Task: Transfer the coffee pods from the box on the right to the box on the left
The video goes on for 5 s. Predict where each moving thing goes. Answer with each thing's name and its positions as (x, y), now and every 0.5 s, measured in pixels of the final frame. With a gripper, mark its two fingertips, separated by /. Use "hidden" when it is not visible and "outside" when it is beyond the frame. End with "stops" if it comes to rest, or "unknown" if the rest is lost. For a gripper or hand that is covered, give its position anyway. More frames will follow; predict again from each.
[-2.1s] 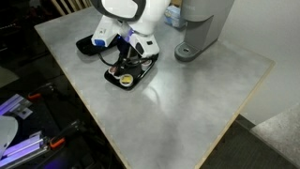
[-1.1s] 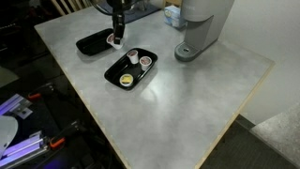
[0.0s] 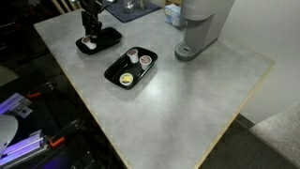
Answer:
black two-finger robot gripper: (94, 42)/(89, 38) (94, 44)/(89, 39) (95, 47)/(89, 39) (97, 44)/(89, 36) (101, 40)/(90, 34) (106, 34)/(94, 29) (114, 32)/(104, 26) (126, 34)/(117, 26) (135, 41)/(130, 31) (136, 49)/(134, 38) (133, 57)/(134, 45)

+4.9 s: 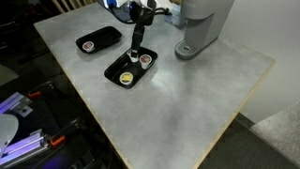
red-lidded coffee pod: (145, 62) (145, 62) (145, 62) (145, 62) (145, 62) (145, 62) (145, 62) (145, 62) (145, 62) (145, 61) (143, 50)
black two-finger robot gripper: (134, 57)/(134, 45) (130, 58)/(134, 48) (132, 61)/(136, 51) (135, 65)/(139, 54) (137, 69)/(142, 57) (137, 68)/(142, 57) (138, 68)/(143, 56) (141, 68)/(145, 56) (141, 68)/(145, 58) (141, 66)/(145, 59) (140, 56)/(142, 48)

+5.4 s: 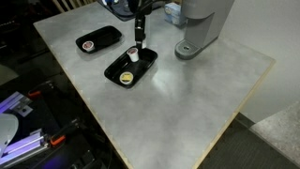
red-lidded coffee pod: (142, 41) (128, 37) (115, 33) (106, 31) (107, 32) (107, 34) stops
black two-finger robot gripper: (139, 47)/(140, 40) (127, 42)/(126, 36) (115, 38)/(113, 31) (108, 35)/(104, 29) (108, 36)/(105, 31) (109, 38)/(105, 32) (110, 40)/(105, 31) (111, 38)/(104, 29) (117, 36)/(111, 27) (129, 33)/(123, 26) (137, 36)/(133, 27)

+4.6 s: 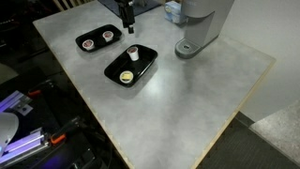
black two-finger robot gripper: (131, 33)/(126, 26) (138, 36)/(135, 27) (133, 41)/(134, 31) (128, 45)/(133, 36) (124, 50)/(131, 40) (122, 53)/(130, 43) (123, 56)/(131, 45) (125, 57)/(133, 46) (126, 58)/(133, 47) (128, 59)/(134, 48) (129, 60)/(133, 50)

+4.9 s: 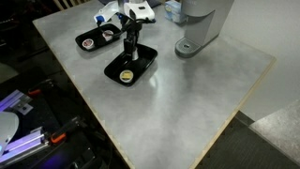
red-lidded coffee pod: (133, 53) (131, 55) (133, 46) (131, 35) (119, 24) (107, 21) (102, 23) (101, 26) (102, 29) stops
black two-finger robot gripper: (129, 60)/(134, 49) (131, 59)/(133, 52) (134, 50)/(135, 43) (132, 38)/(132, 31) (121, 26)/(119, 20) (110, 22)/(107, 17) (106, 24)/(102, 19) (105, 27)/(101, 22) (106, 29)/(102, 24) (107, 28)/(102, 23) (109, 27)/(102, 21)

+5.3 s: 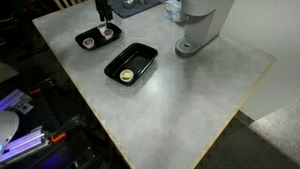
black two-finger robot gripper: (110, 26)/(102, 21) (115, 22)/(109, 14) (122, 19)/(119, 10) (128, 28)/(128, 18) (128, 42)/(135, 33) (124, 53)/(136, 45) (119, 62)/(134, 53) (117, 70)/(134, 59) (117, 75)/(134, 64) (118, 75)/(134, 65) (120, 76)/(134, 67)

